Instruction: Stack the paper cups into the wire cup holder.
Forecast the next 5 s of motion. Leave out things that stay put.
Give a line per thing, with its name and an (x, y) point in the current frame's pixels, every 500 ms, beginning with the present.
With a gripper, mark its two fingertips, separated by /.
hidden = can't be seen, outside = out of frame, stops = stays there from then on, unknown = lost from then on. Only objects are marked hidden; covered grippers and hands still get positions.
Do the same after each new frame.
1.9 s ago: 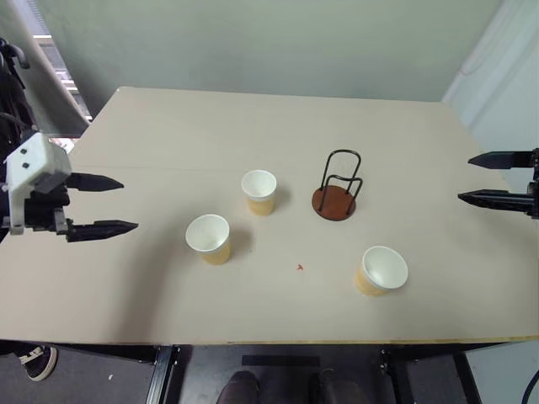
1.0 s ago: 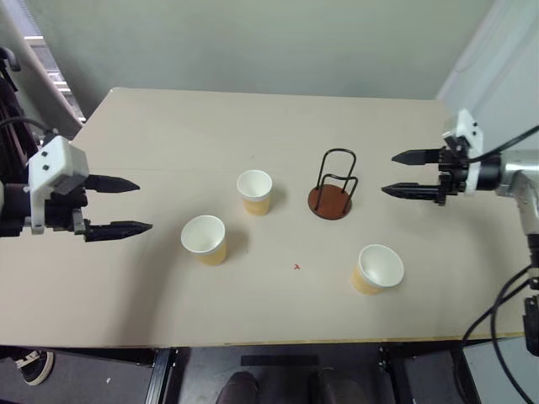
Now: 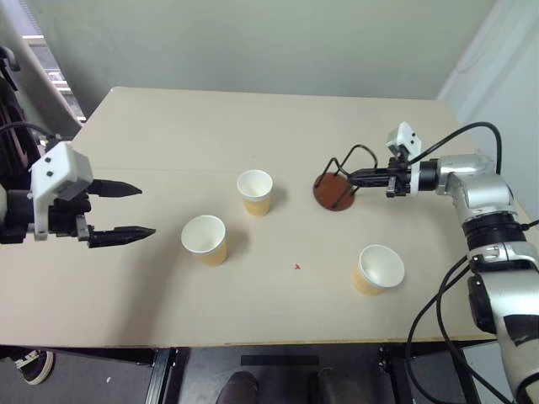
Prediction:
wire cup holder with wooden base: (341, 181) (320, 216) (301, 250) (301, 265) stops
paper cup: (378, 269) (377, 269) (376, 269) (376, 269) (376, 269) (379, 271) (377, 270) (378, 269) (357, 253) (330, 232) (323, 230)
left gripper: (142, 192)/(157, 231) (148, 191)/(161, 230) (162, 195)/(171, 237) (188, 215)/(190, 262) (186, 222)/(187, 269) (193, 220)/(190, 268) (201, 217)/(197, 264) (200, 219)/(196, 264) (197, 219)/(194, 265) stops
right gripper: (349, 175)/(347, 180) (333, 212)/(334, 218) (319, 248)/(323, 253) (319, 265)/(323, 272) (316, 263)/(325, 277) (355, 208)/(374, 253) (373, 242)/(391, 289) (376, 271)/(385, 296) (361, 258)/(364, 277) (342, 237)/(341, 253) (332, 237)/(331, 250)

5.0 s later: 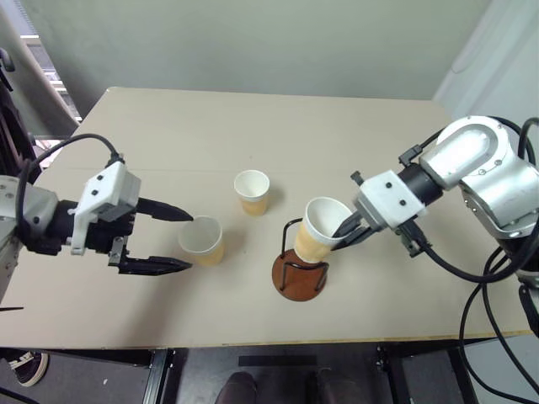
wire cup holder with wooden base: (301, 263) (302, 262) (302, 262) (303, 262) (305, 262) (305, 262) (310, 262) (312, 262) stops
paper cup: (323, 230) (305, 252) (305, 252) (306, 253) (308, 253) (308, 253) (314, 253) (315, 254) stops
paper cup: (202, 241) (202, 241) (204, 240) (211, 204) (218, 169) (303, 191) (311, 219) (312, 232) (319, 247) stops
paper cup: (253, 192) (253, 192) (253, 192) (255, 192) (257, 192) (257, 192) (262, 192) (264, 192) stops
left gripper: (194, 219)/(193, 265) (194, 221)/(192, 267) (201, 238)/(195, 281) (208, 206)/(208, 235) (215, 173)/(220, 189) (298, 194)/(303, 210) (306, 227)/(307, 239) (309, 241)/(304, 252) (323, 242)/(304, 263) (269, 159)/(259, 200) (269, 185)/(262, 219)
right gripper: (332, 237)/(331, 250) (317, 218)/(347, 269) (423, 172)/(444, 229) (432, 167)/(454, 229) (441, 163)/(464, 229) (438, 162)/(456, 228) (435, 166)/(448, 231) (434, 170)/(445, 234) (434, 173)/(444, 237) (436, 168)/(444, 231) (433, 169)/(439, 231)

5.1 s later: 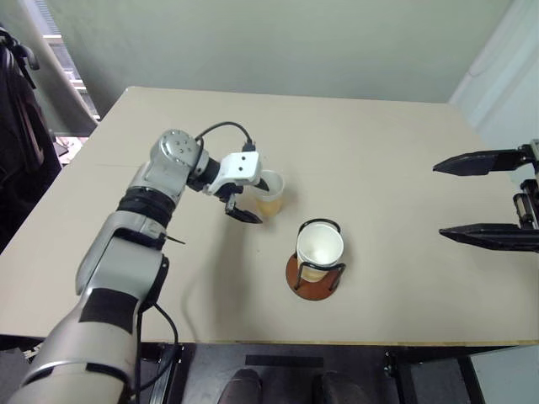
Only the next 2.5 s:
paper cup: (267, 193) (260, 194) (325, 156) (316, 215) (313, 231) (319, 241)
left gripper: (269, 190)/(263, 222) (264, 199)/(265, 205) (312, 163)/(319, 181) (312, 221)/(312, 233) (320, 232)/(304, 252) (297, 192)/(277, 236)
right gripper: (432, 169)/(438, 231) (435, 170)/(440, 233) (447, 161)/(451, 224) (450, 167)/(453, 230) (449, 166)/(450, 229) (444, 171)/(446, 229)

